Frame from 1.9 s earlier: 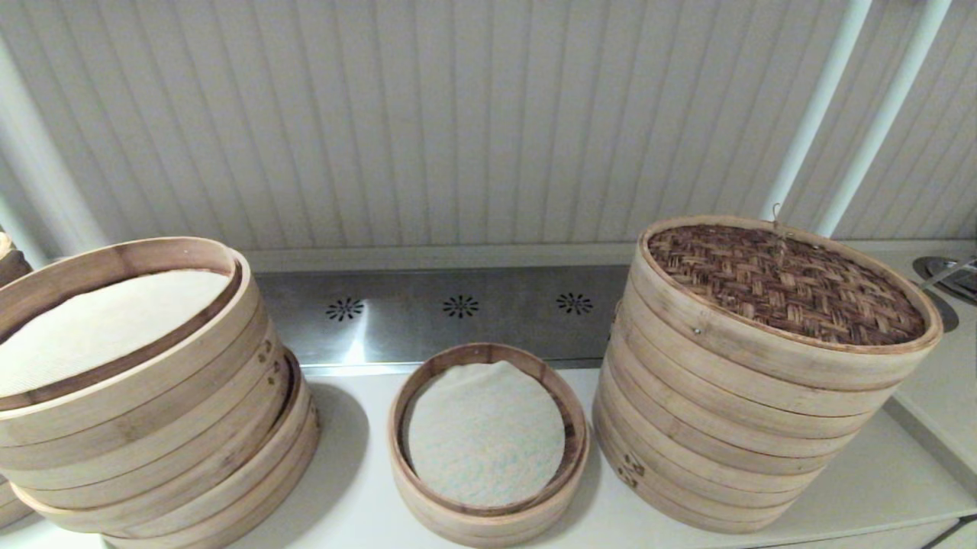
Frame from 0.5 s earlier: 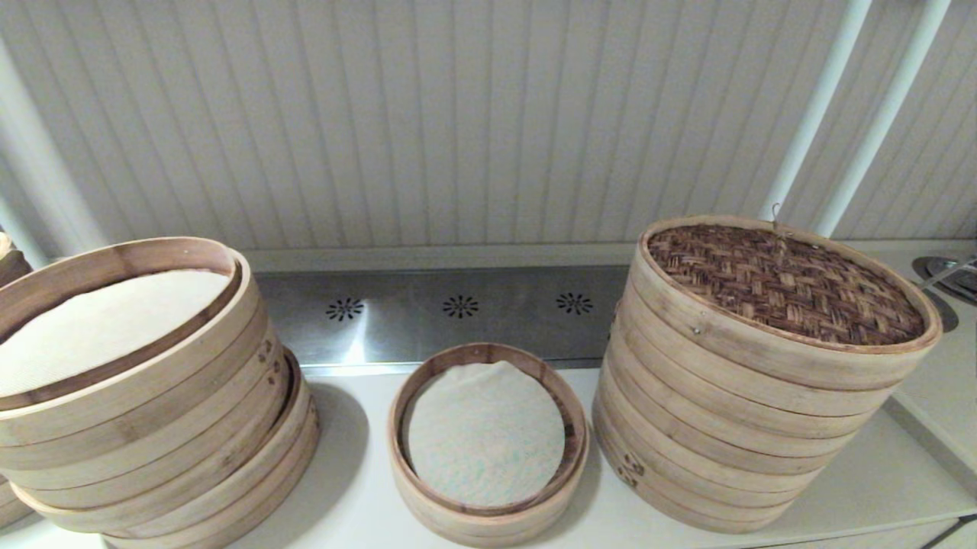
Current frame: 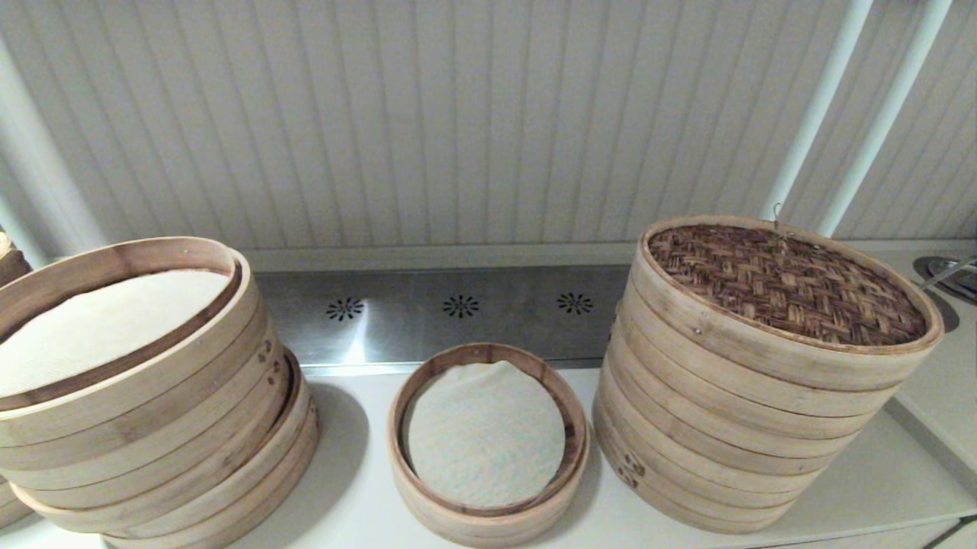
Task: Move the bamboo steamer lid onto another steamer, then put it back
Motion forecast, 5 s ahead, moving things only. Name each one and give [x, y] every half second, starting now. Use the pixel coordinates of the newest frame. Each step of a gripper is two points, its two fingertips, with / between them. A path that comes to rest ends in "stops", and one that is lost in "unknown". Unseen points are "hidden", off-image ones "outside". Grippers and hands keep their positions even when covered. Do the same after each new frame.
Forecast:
woven bamboo steamer lid: [786, 297] [786, 297] [786, 297] [786, 297] [786, 297] [786, 297] [786, 297] [786, 297] [786, 293] [793, 275] [783, 265]
robot's right gripper: outside [829, 224]/[913, 234] [754, 245]/[850, 254] [723, 232]/[826, 240] [708, 246]/[809, 252] [705, 239]/[806, 248] [731, 242]/[796, 248] [762, 246]/[767, 247] [759, 234]/[764, 235] [767, 214]/[772, 215] [759, 195]/[765, 195]

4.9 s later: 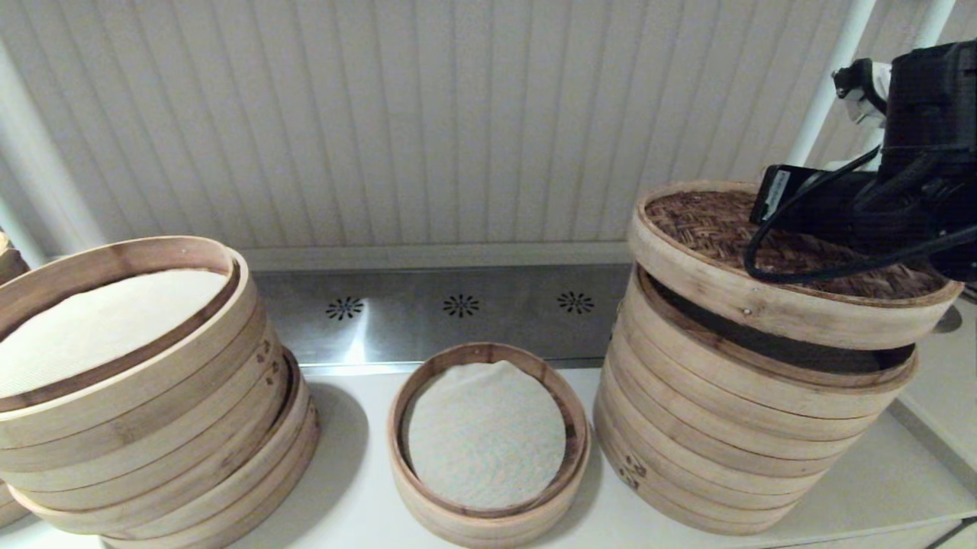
woven bamboo steamer lid: [795, 262] [750, 270] [703, 280] [636, 295] [577, 301] [550, 320] [540, 343] [514, 344] [498, 355] [492, 370] [488, 384]
robot's right gripper: [767, 197]/[772, 197] [729, 199]/[735, 200] [665, 200]/[670, 201] [608, 215]/[613, 215] [552, 211]/[558, 210] [535, 232]/[541, 231] [519, 260]/[524, 259] [501, 262]/[506, 261] [486, 280]/[491, 279] [470, 306]/[475, 305] [472, 328]/[477, 327]

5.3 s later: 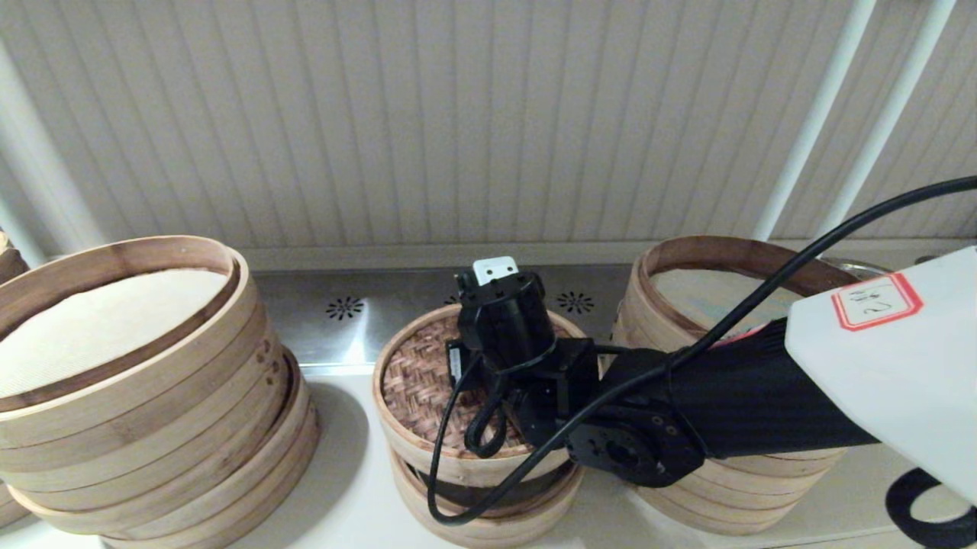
woven bamboo steamer lid: [485, 392] [484, 401] [488, 409] [488, 413] [488, 416] stops
robot's right gripper: [474, 333]/[478, 332] [479, 344]/[483, 343] [482, 352]/[486, 351] [480, 359]/[484, 358] [479, 367]/[482, 367] [479, 378]/[483, 377] [483, 374]/[487, 373] [487, 371]/[491, 371] [477, 374]/[499, 368] [462, 360]/[516, 348] [469, 314]/[542, 298]

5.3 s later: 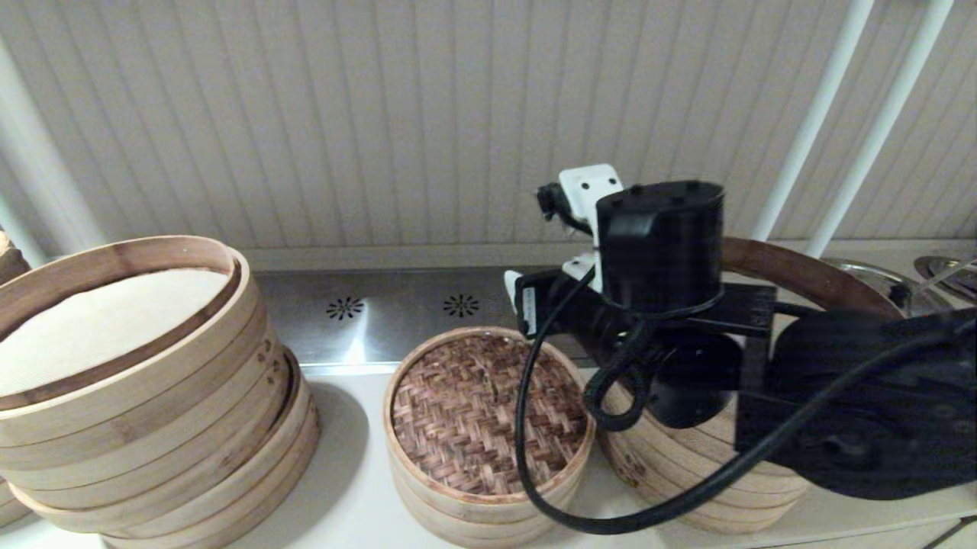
robot's right gripper: [507, 274]/[572, 260] [688, 178]/[692, 177] outside outside outside outside outside stops

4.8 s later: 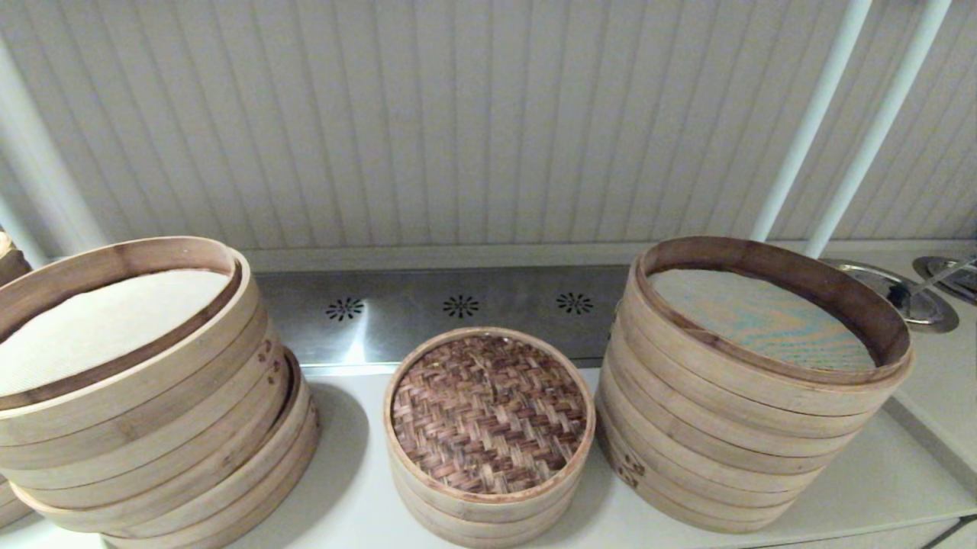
robot's right gripper: outside outside outside outside [763, 200]/[766, 200] [596, 282]/[598, 281] [522, 360]/[557, 347] [465, 382]/[520, 357] [458, 401]/[520, 372] stops

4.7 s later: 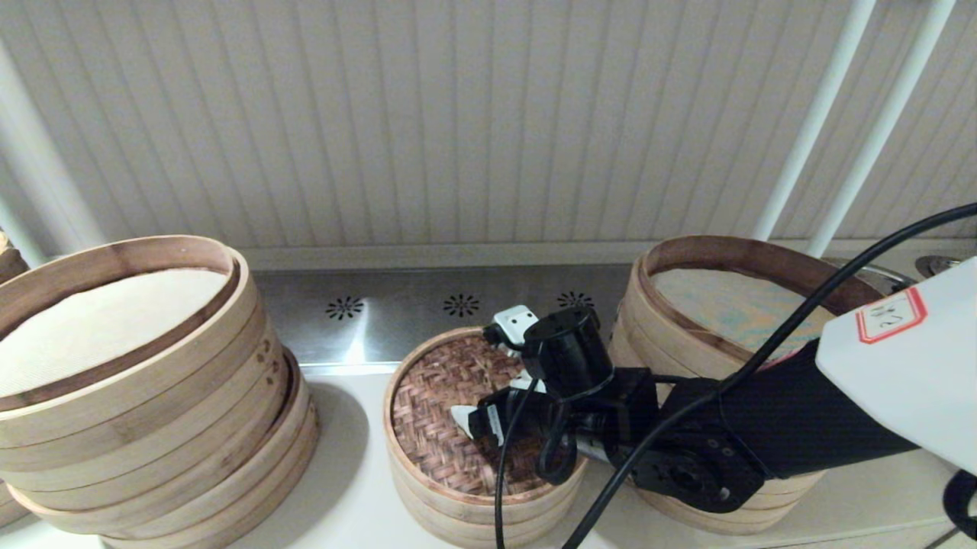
woven bamboo steamer lid: [490, 424] [490, 424] [490, 424] [490, 424] [490, 424] [488, 422] [486, 418] [483, 403] [487, 374] [497, 319] [561, 236]
robot's right gripper: [454, 408]/[518, 376] [447, 389]/[513, 361] [442, 385]/[508, 358] [460, 381]/[498, 366] [480, 377]/[482, 376] [480, 376]/[482, 375] [477, 370]/[480, 369] [475, 353]/[478, 352] [485, 321]/[488, 320] [492, 261]/[495, 260] [527, 159]/[531, 158]

